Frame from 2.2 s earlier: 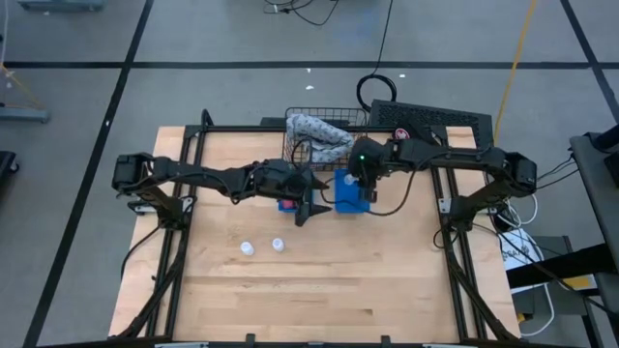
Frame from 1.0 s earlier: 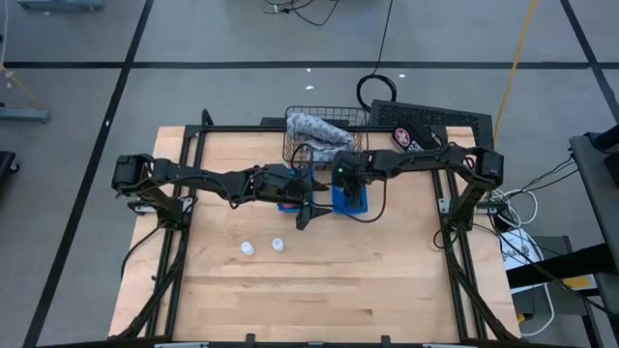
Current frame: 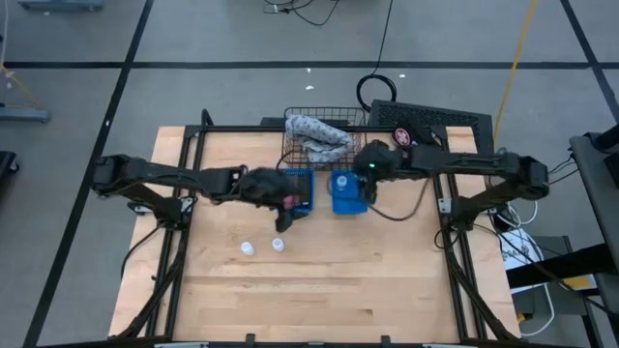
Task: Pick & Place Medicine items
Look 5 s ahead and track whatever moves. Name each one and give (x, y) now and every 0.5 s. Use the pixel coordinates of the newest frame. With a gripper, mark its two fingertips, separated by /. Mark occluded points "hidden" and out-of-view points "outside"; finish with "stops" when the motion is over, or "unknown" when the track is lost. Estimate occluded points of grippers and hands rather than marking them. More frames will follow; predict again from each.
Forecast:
white medicine bottle: (247, 248) (247, 248) (247, 248) (247, 248) (248, 247) (250, 246) (251, 246) (251, 246) (251, 246) (251, 237) (271, 220)
robot's left gripper: (306, 194)/(310, 215) (256, 214)/(268, 233) (219, 248)/(234, 263) (220, 249)/(235, 262) (234, 241)/(246, 257) (243, 240)/(256, 256) (250, 235)/(263, 250) (251, 238)/(263, 253) (248, 240)/(261, 255) (252, 242)/(257, 249) (273, 211)/(278, 219)
robot's right gripper: (356, 179)/(359, 166) (359, 206)/(360, 191) (361, 214)/(360, 199) stops

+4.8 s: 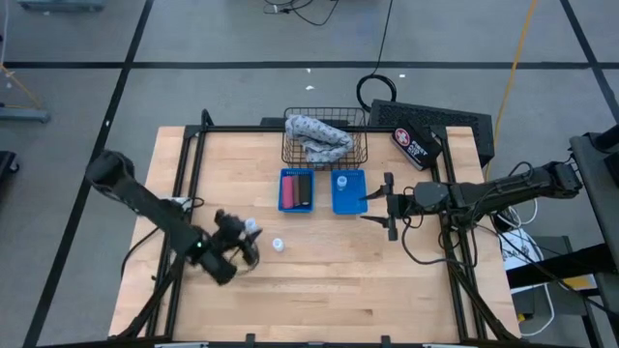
white medicine bottle: (251, 226) (303, 212) (328, 222) (342, 226) hidden hidden hidden (348, 212) (358, 186) (358, 178) (357, 180)
robot's left gripper: (256, 225)/(261, 232) (309, 209)/(311, 219) (345, 226)/(345, 235) (346, 223)/(347, 233) (345, 222)/(346, 232) (345, 224)/(346, 234) (346, 224)/(347, 235) (343, 211)/(345, 231) (324, 199)/(326, 220) (315, 193)/(319, 212) (315, 193)/(318, 211)
robot's right gripper: (361, 214)/(360, 200) (360, 213)/(360, 199) (357, 210)/(358, 196) (350, 225)/(349, 206) (343, 234)/(342, 217) (342, 229)/(342, 218) (342, 227)/(342, 220) (346, 221)/(346, 214) (359, 187)/(361, 181) (357, 176)/(360, 171) (353, 180)/(356, 175)

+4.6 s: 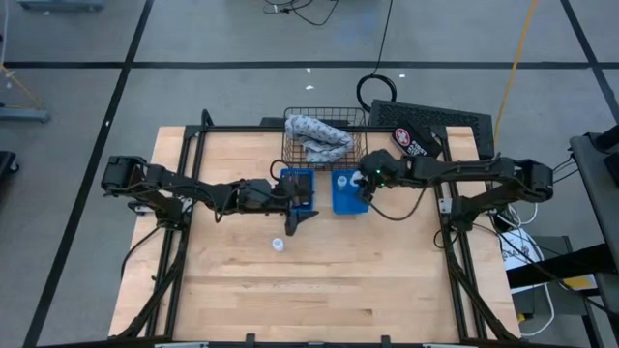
robot's left gripper: (315, 193)/(319, 212) (315, 193)/(318, 211) (314, 193)/(318, 212) (314, 193)/(318, 212) (314, 193)/(318, 211) (313, 197)/(317, 215) (284, 204)/(290, 221) (264, 231)/(268, 246) (271, 236)/(274, 253) (282, 242)/(285, 258) (280, 244)/(282, 258)
robot's right gripper: (355, 178)/(358, 172) (353, 181)/(356, 176) (354, 181)/(357, 177) (355, 185)/(359, 180) (354, 187)/(360, 179) (354, 180)/(359, 171) (359, 193)/(360, 182) (358, 195)/(359, 185) (357, 195)/(358, 185) (357, 195)/(358, 185) (353, 199)/(353, 189)

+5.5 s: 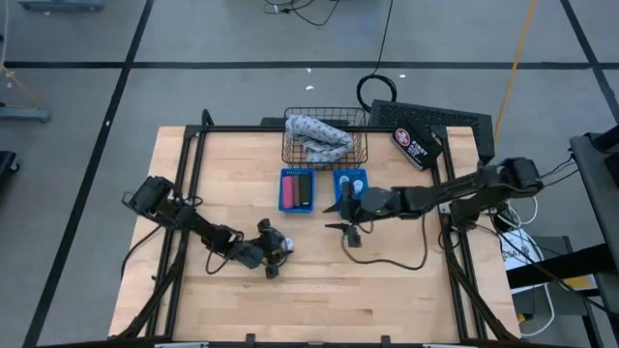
white medicine bottle: (287, 245) (311, 234) (330, 237) (330, 237) (330, 237) (339, 222) hidden hidden hidden hidden hidden
robot's left gripper: (288, 243)/(290, 252) (311, 232)/(312, 241) (330, 240)/(331, 249) (330, 239)/(330, 248) (332, 238)/(333, 249) (333, 230)/(333, 246) (326, 218)/(326, 235) stops
robot's right gripper: (325, 224)/(324, 213) (323, 238)/(320, 222) (328, 243)/(326, 229) (329, 243)/(327, 232) (329, 241)/(327, 235) (334, 232)/(333, 225) (352, 193)/(354, 186) (348, 197)/(349, 191) (345, 200)/(346, 194) stops

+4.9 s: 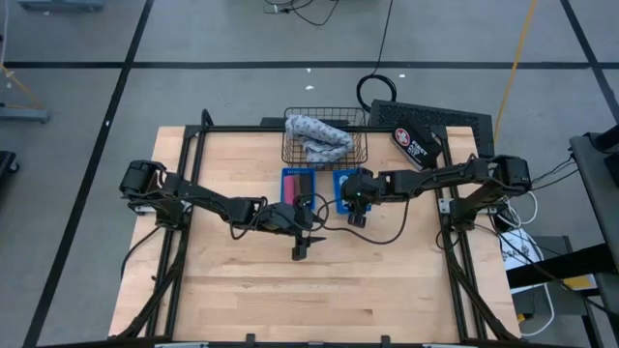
robot's left gripper: (326, 222)/(326, 238) (326, 222)/(326, 238) (326, 222)/(326, 238) (326, 222)/(326, 238) (326, 222)/(326, 238) (326, 222)/(326, 238) (295, 206)/(294, 223) (224, 175)/(222, 194) (249, 195)/(248, 211) (241, 198)/(240, 213) (240, 200)/(238, 216)
robot's right gripper: (345, 203)/(346, 196) (344, 203)/(345, 197) (344, 205)/(345, 198) (345, 207)/(347, 198) (344, 205)/(346, 197) (344, 205)/(346, 195) (370, 192)/(373, 181) (426, 180)/(428, 170) (407, 187)/(408, 178) (403, 190)/(404, 180) (399, 194)/(400, 183)

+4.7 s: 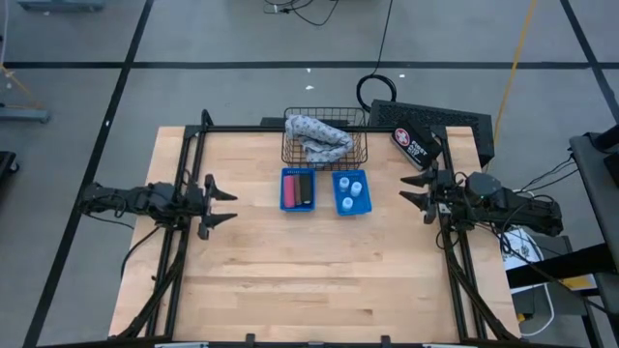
robot's right gripper: (403, 190)/(404, 180) (394, 194)/(396, 184) (388, 201)/(389, 191) (394, 224)/(390, 213) stops

